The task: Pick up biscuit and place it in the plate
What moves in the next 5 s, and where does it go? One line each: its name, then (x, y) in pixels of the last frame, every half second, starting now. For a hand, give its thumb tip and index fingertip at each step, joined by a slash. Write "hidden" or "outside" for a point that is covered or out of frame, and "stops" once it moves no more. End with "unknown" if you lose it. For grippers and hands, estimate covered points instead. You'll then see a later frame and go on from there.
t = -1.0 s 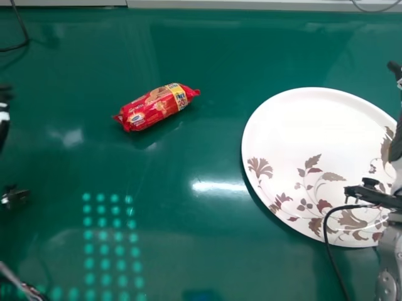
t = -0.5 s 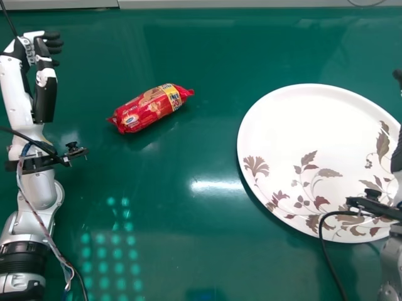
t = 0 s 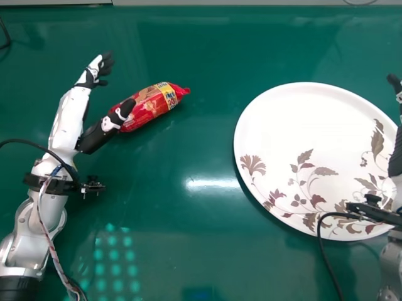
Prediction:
red biscuit packet: (146, 107) (146, 107) (148, 107) (148, 107) (147, 104) (145, 102) (139, 93) (139, 103) (186, 102) (233, 102) (280, 102)
left robot hand: (133, 100)/(111, 53) (148, 117)/(127, 67) (163, 118)/(141, 75) (166, 110)/(145, 72) (164, 111)/(145, 79) (163, 112)/(145, 86) (156, 100)/(139, 82) (159, 110)/(139, 92) (203, 112)/(184, 90) (247, 114)/(229, 88) (291, 115)/(273, 86)
right robot hand: (401, 105)/(389, 77) (401, 110)/(391, 83) (401, 113)/(388, 84) (401, 122)/(394, 91) (401, 122)/(393, 90) (401, 122)/(393, 89) (401, 122)/(394, 87) (401, 122)/(394, 87) outside outside outside

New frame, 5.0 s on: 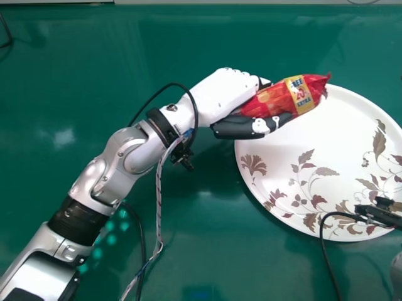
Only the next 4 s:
red biscuit packet: (280, 102) (294, 108) (309, 115) (321, 125) (321, 141) (325, 137) (322, 132) stops
left robot hand: (291, 115)/(273, 86) (308, 121)/(290, 92) (324, 126)/(306, 98) (337, 133)/(323, 100) (336, 139)/(337, 81) (313, 111)/(315, 47) (234, 66)/(229, 13) (136, 87)/(131, 46) (105, 105)/(100, 69)
right robot hand: outside outside outside outside outside outside outside (401, 119)/(399, 83) (401, 117)/(391, 86)

